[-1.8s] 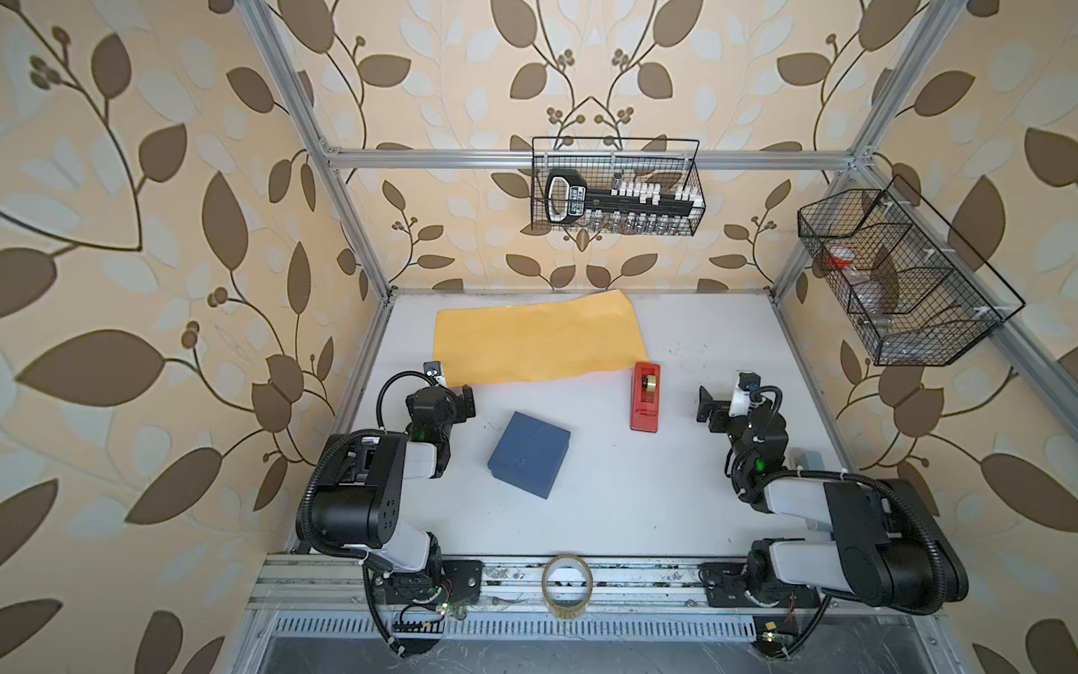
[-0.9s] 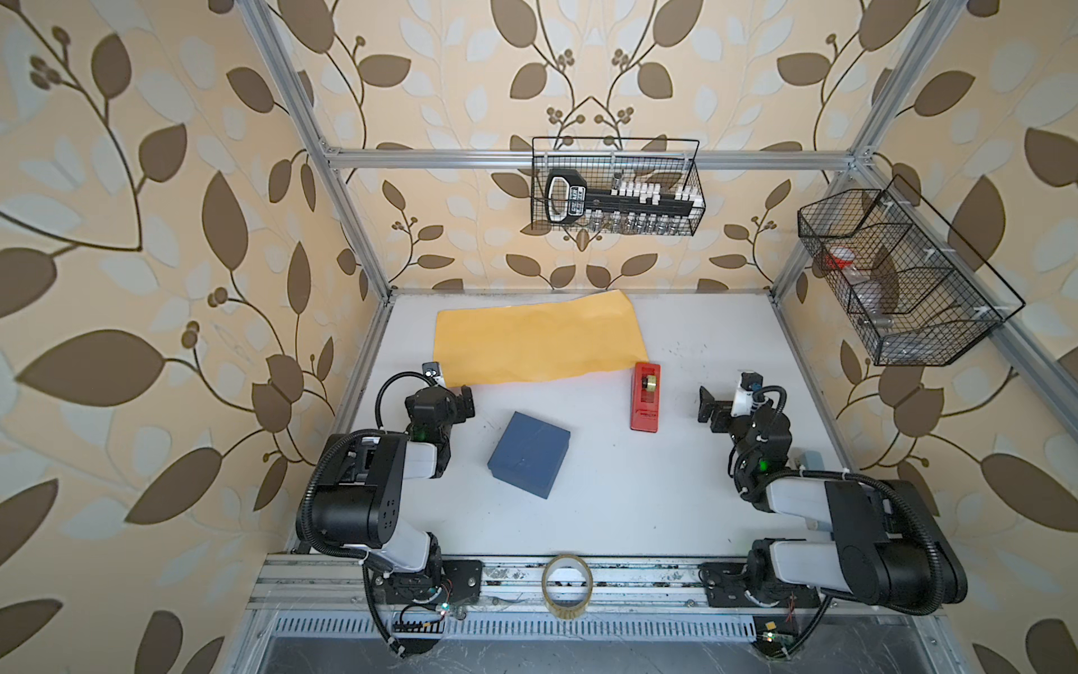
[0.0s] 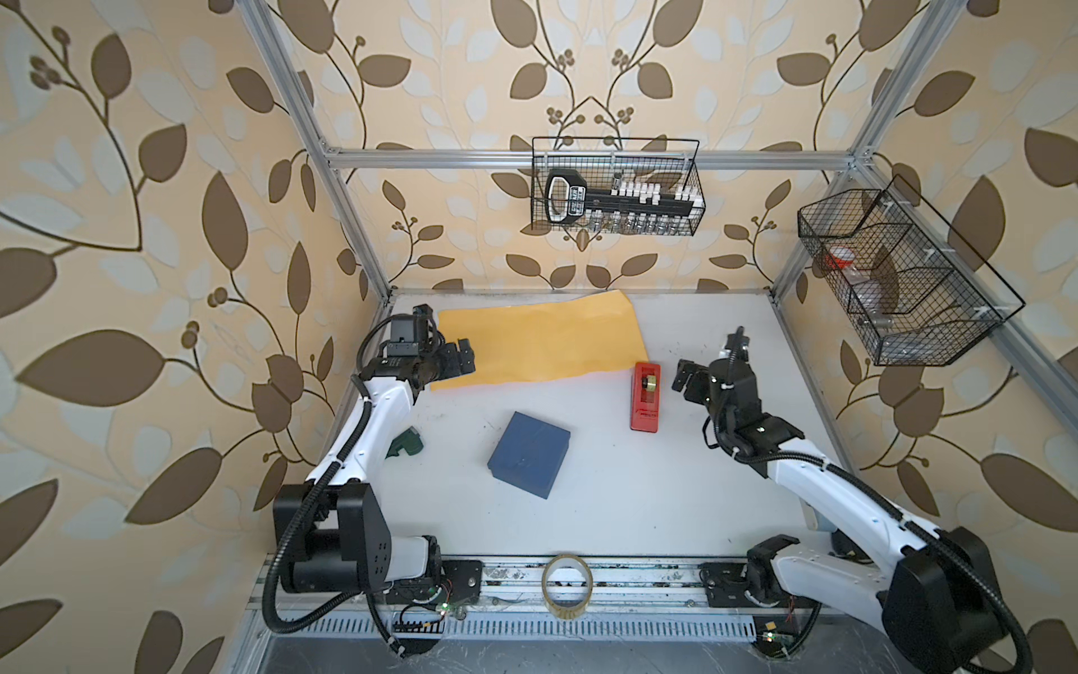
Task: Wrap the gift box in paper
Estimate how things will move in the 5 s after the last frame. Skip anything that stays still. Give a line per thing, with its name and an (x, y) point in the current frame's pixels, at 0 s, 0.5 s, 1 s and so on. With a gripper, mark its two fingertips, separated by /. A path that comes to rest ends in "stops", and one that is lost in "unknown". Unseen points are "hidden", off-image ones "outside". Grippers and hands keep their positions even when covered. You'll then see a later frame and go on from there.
red tape dispenser: (645, 396) (645, 396) (645, 395) (681, 384) (704, 381) (720, 382) stops
right gripper: (674, 389)/(680, 361) (627, 416)/(634, 390) (626, 423)/(634, 399) (666, 403)/(677, 380) (676, 393)/(686, 368) (677, 386)/(684, 359) (660, 372)/(669, 356) (640, 354)/(651, 360) (634, 352)/(644, 363) (635, 361)/(642, 367) (651, 382)/(658, 387)

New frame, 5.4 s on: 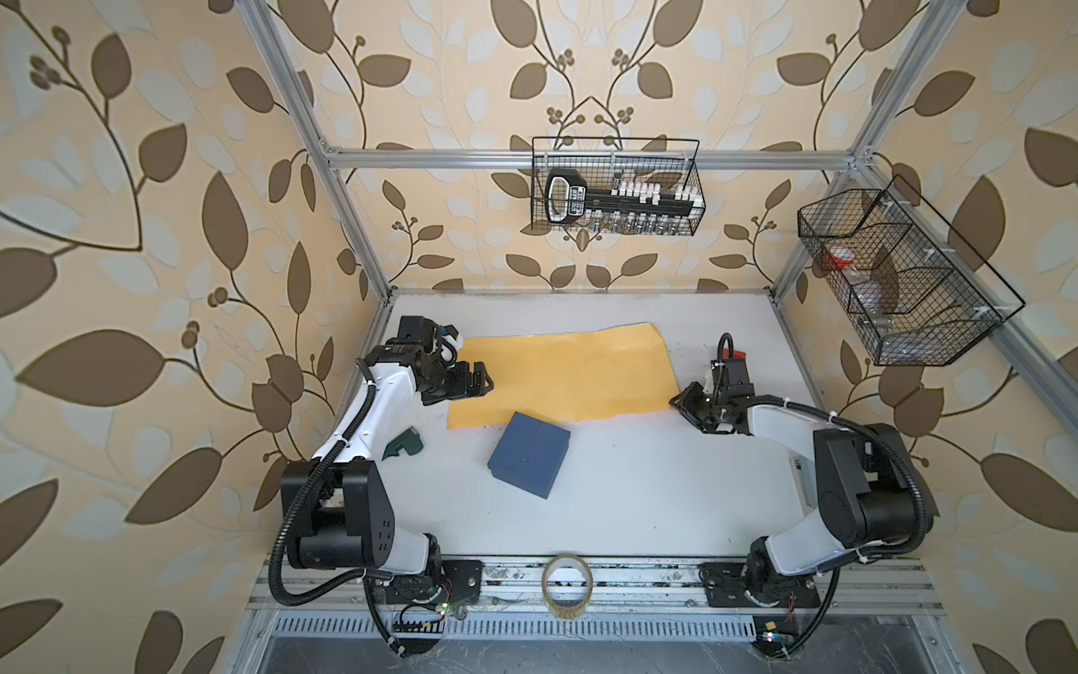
dark blue gift box: (529, 453) (529, 453) (529, 453) (534, 458) (542, 448) (549, 411) (553, 376) stops
left gripper: (490, 391)/(483, 364) (499, 414)/(502, 392) (508, 437)/(520, 421) (517, 447)/(534, 434) (520, 442)/(539, 429) (526, 411)/(546, 400) (532, 375)/(549, 366) (531, 367)/(548, 357) (532, 372)/(549, 362) stops
right gripper: (669, 401)/(675, 406) (620, 423)/(631, 431) (571, 445)/(587, 455) (558, 456)/(573, 464) (562, 443)/(578, 452) (567, 403)/(583, 412) (570, 369)/(585, 378) stops

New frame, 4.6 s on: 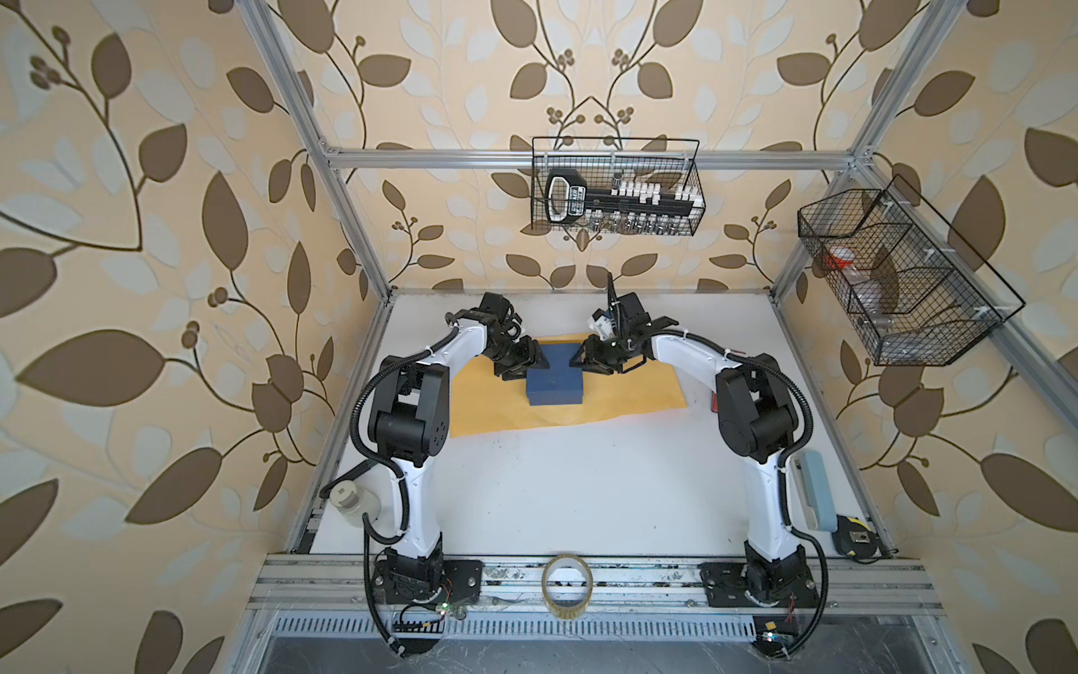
yellow-orange wrapping paper: (564, 379) (566, 382) (566, 382) (566, 382) (563, 388) (571, 396) (578, 404) stops
dark blue gift box: (554, 374) (556, 376) (556, 376) (556, 376) (554, 382) (563, 389) (568, 396) stops
left gripper: (532, 374)/(549, 364) (534, 379)/(551, 367) (502, 376)/(520, 357) (485, 389)/(494, 377) (485, 396)/(494, 384) (485, 416)/(495, 404) (488, 444)/(498, 434) (498, 400)/(507, 389) (499, 417)/(509, 404) (500, 429)/(509, 416) (513, 418)/(521, 406)
right gripper: (569, 362)/(583, 371) (568, 364)/(584, 372) (593, 359)/(611, 367) (627, 391)/(635, 398) (623, 421)/(630, 430) (628, 436)/(637, 445) (637, 441)/(645, 449) (641, 431)/(648, 439) (634, 421)/(640, 429) (626, 411)/(633, 420) (621, 409)/(628, 418)

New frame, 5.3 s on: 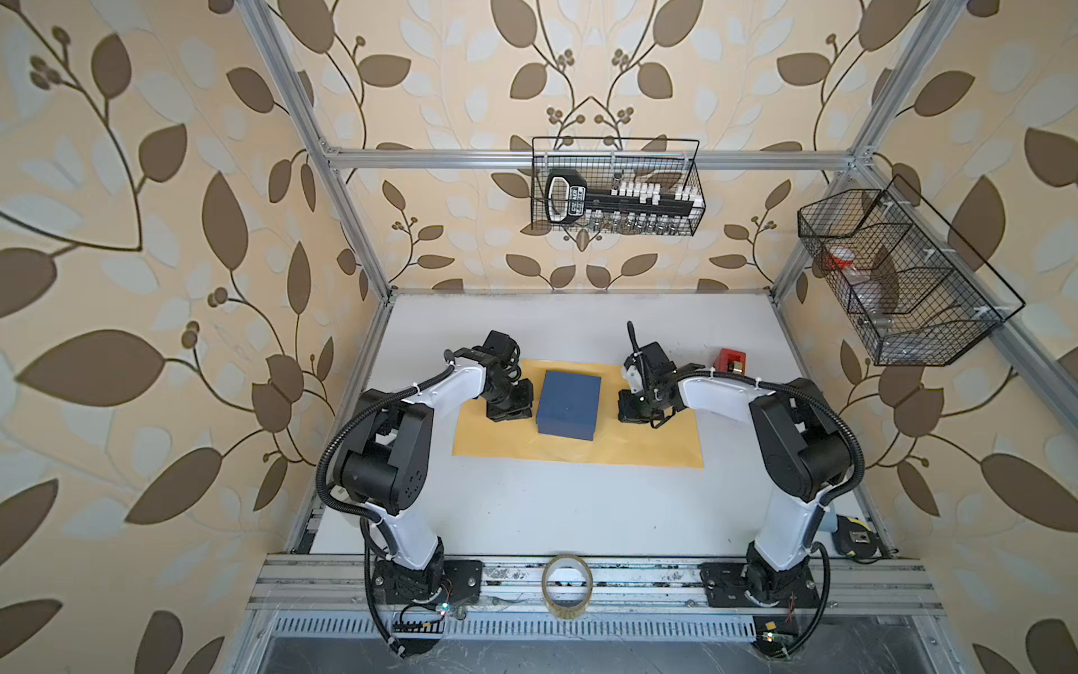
left gripper: (526, 416)/(532, 404) (531, 422)/(538, 408) (532, 423)/(539, 409) (532, 423)/(539, 409) (537, 423)/(544, 409) (534, 422)/(540, 408) (536, 414)/(548, 402) (541, 407)/(561, 397) (542, 411)/(561, 404) stops
right gripper: (618, 413)/(625, 421) (617, 413)/(624, 421) (610, 417)/(618, 424) (607, 433)/(615, 439) (606, 438)/(615, 445) (616, 433)/(623, 440) (656, 432)/(664, 440) (697, 432)/(707, 441) (680, 428)/(690, 437) (672, 426)/(681, 432) (655, 409)/(662, 414)

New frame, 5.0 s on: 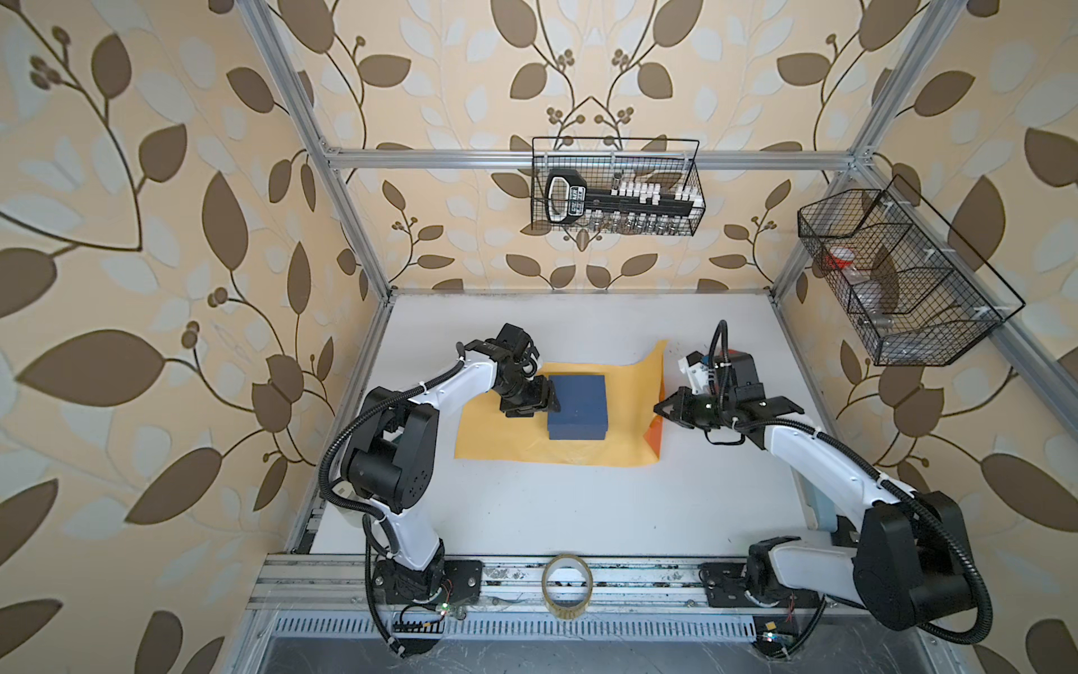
yellow-orange wrapping paper: (569, 411) (557, 411) (551, 411) (548, 411) (546, 410) stops
left gripper: (542, 413)/(559, 406) (551, 378)/(568, 367) (553, 377)/(569, 367) (554, 386)/(569, 377) (550, 392)/(564, 383) (535, 392)/(545, 385) stops
right gripper: (653, 408)/(660, 413) (602, 402)/(608, 407) (582, 403)/(591, 409) (570, 406)/(581, 412) (566, 405)/(579, 413) (591, 390)/(605, 400) (586, 404)/(600, 413) stops

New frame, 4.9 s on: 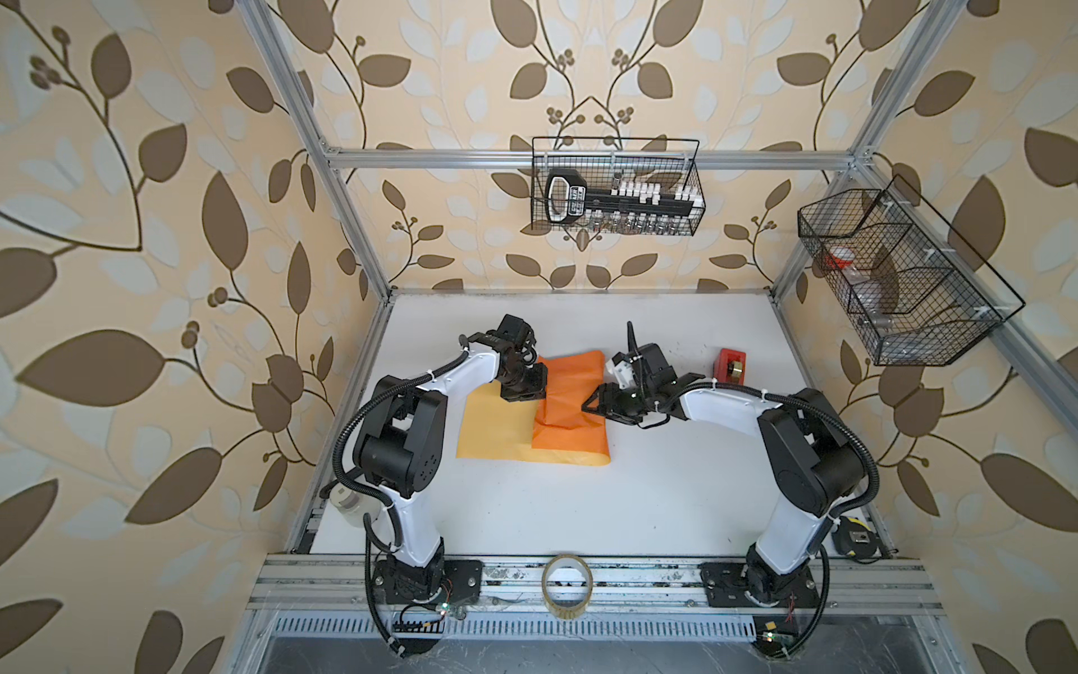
left gripper: (539, 398)/(546, 389) (527, 388)/(537, 379) (531, 426)/(546, 415) (529, 425)/(542, 415) (531, 423)/(545, 413) (532, 421)/(546, 411) (532, 419)/(545, 411) (530, 418)/(543, 410) (520, 423)/(532, 412) (491, 405)/(496, 391) (486, 399)/(503, 384)

